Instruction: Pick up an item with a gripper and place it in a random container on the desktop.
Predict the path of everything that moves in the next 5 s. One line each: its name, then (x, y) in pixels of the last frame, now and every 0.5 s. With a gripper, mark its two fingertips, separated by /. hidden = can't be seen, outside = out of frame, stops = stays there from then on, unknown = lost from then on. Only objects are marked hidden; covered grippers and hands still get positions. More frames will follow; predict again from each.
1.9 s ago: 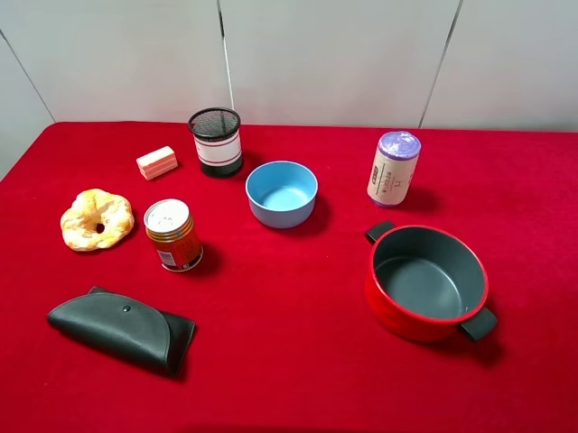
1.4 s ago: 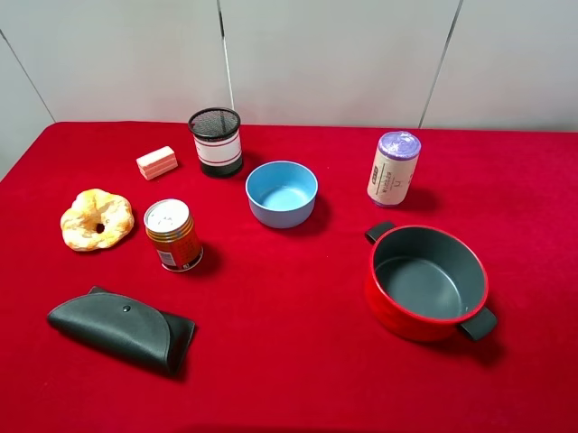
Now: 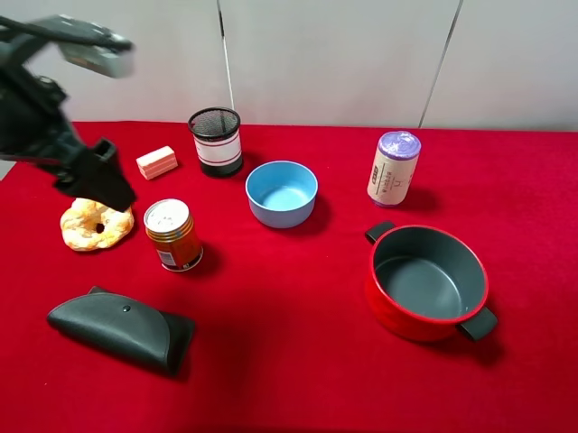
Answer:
gold drink can: (173, 235) (173, 235) (173, 235) (173, 235) (174, 237) (174, 237) (163, 230) (171, 189) (193, 125) (229, 126) (266, 147)
black robot gripper: (128, 207)/(108, 191) (172, 245)/(150, 226) (191, 251)/(158, 226) (201, 258)/(162, 231) (197, 255)/(166, 233) (195, 253)/(167, 234) (184, 246)/(157, 226) (195, 203)/(164, 183) (222, 136)/(183, 116) (255, 137)/(217, 119) (289, 159)/(256, 141)

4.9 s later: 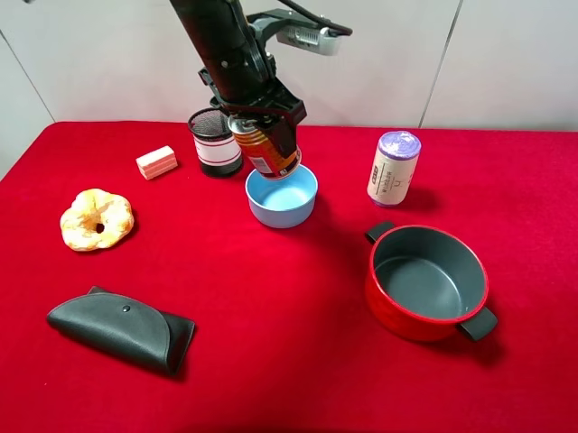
gold drink can: (265, 144) (275, 162) (280, 170) (281, 177) (284, 180) stops
black robot gripper: (288, 156)/(254, 138) (296, 173)/(265, 156) (300, 181)/(270, 164) (303, 183)/(266, 162) (301, 183)/(262, 161) (289, 173)/(248, 149) (270, 124)/(223, 100) (251, 74)/(197, 50) (217, 56)/(159, 31) (139, 151)/(97, 123) (41, 226)/(7, 200)

